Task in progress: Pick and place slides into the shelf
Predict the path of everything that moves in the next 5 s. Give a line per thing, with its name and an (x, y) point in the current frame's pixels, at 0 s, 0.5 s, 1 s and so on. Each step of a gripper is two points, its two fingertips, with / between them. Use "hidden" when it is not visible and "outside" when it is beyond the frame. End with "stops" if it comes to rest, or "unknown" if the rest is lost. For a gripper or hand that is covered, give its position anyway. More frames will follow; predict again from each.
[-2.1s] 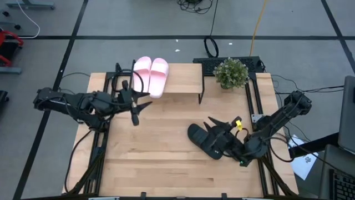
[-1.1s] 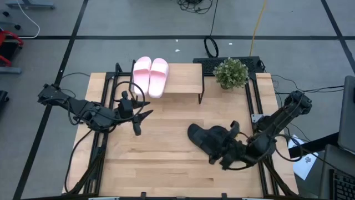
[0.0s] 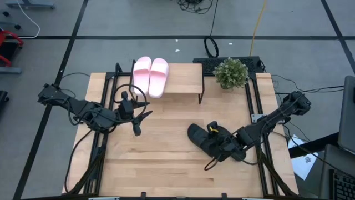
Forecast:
black slide sandal: (205, 142) (205, 142) (205, 142) (204, 140) (203, 140) (199, 140) (192, 133) (185, 112) (181, 85) (181, 71) (179, 60)
robot's left gripper: (150, 103)/(153, 111) (150, 103)/(153, 111) (149, 102)/(152, 109) (149, 102)/(152, 109) (148, 102)/(151, 110) (148, 102)/(151, 110) (148, 102)/(151, 109) (133, 90)/(138, 97) (131, 88)/(136, 95) (128, 85)/(134, 91) (127, 83)/(133, 90)
robot's right gripper: (205, 142)/(204, 138) (208, 143)/(206, 139) (206, 138)/(205, 134) (205, 139)/(204, 135) (202, 137)/(202, 133) (199, 136)/(199, 136) (194, 129)/(194, 129) (188, 103)/(189, 103) (188, 77)/(188, 77) (184, 66)/(184, 66) (193, 47)/(193, 47)

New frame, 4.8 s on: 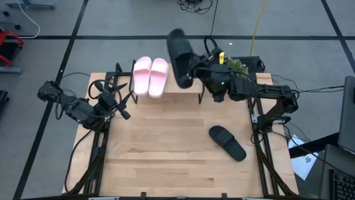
black slide sandal: (180, 58) (177, 62) (175, 65) (175, 72) (177, 73) stops
robot's right gripper: (190, 51)/(190, 51) (186, 55)/(186, 55) (180, 58)/(180, 58) (179, 64)/(179, 64) (182, 66)/(182, 66) stops

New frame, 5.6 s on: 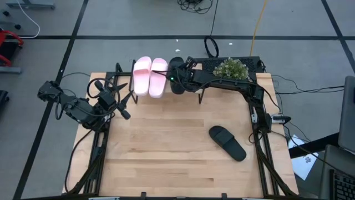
robot's right gripper: (181, 68)/(181, 68) (180, 69)/(181, 68) (179, 70)/(181, 68) (180, 69)/(182, 66) (181, 69)/(183, 65) (178, 69)/(180, 66) (180, 70)/(182, 67) (178, 73)/(180, 70) (176, 76)/(179, 72) (175, 77)/(177, 74) (186, 88)/(189, 84)

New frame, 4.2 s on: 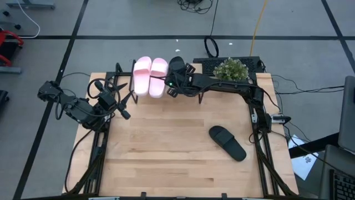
robot's right gripper: (175, 77)/(178, 74) (182, 81)/(184, 78) (188, 88)/(191, 85) (188, 87)/(191, 83) (191, 86)/(194, 83) (190, 86)/(193, 83) (190, 85)/(193, 82) (188, 87)/(191, 84) (186, 88)/(188, 86) (187, 88)/(189, 86) (188, 82)/(190, 80)

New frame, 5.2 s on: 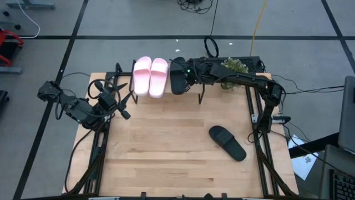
robot's left gripper: (128, 83)/(134, 90) (128, 83)/(134, 90) (128, 83)/(134, 90) (128, 83)/(134, 90) (128, 83)/(134, 90) (128, 83)/(134, 90) (128, 83)/(133, 90) (128, 83)/(133, 90) (130, 85)/(136, 91) (136, 90)/(142, 96) (136, 89)/(142, 96)
robot's right gripper: (187, 78)/(189, 76) (188, 70)/(190, 69) (187, 70)/(189, 68) (186, 69)/(188, 68) (184, 69)/(186, 67) (187, 69)/(189, 68) (193, 77)/(194, 75) (217, 118)/(218, 115) (231, 141)/(230, 138) (236, 143)/(236, 140) (232, 142)/(232, 139)

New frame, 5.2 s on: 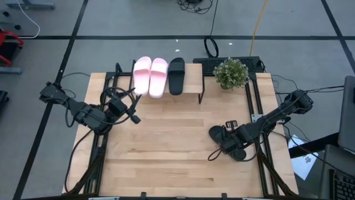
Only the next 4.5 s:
black slide sandal: (227, 143) (225, 139) (224, 139) (221, 137) (219, 135) (219, 134) (218, 133) (218, 132) (212, 124) (200, 104)
robot's right gripper: (232, 142)/(231, 138) (229, 137)/(228, 134) (226, 136)/(225, 133) (222, 136)/(222, 133) (220, 132)/(220, 129) (218, 133)/(218, 130) (218, 132)/(218, 129) (216, 128)/(216, 126) (214, 126)/(214, 125) (203, 110)/(203, 110)

